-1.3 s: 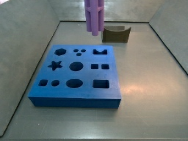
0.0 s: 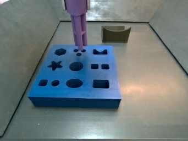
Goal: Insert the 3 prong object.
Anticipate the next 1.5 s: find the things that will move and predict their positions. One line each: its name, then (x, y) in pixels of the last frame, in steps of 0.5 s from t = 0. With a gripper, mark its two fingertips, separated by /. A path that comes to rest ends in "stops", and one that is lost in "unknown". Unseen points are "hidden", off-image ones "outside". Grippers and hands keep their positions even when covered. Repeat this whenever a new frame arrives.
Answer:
purple three-prong peg: (78, 19) (76, 24) (76, 26) (78, 33)
robot gripper: (65, 9)/(88, 9) (64, 16)/(86, 16) (65, 19)/(86, 19) (67, 27)/(88, 27)

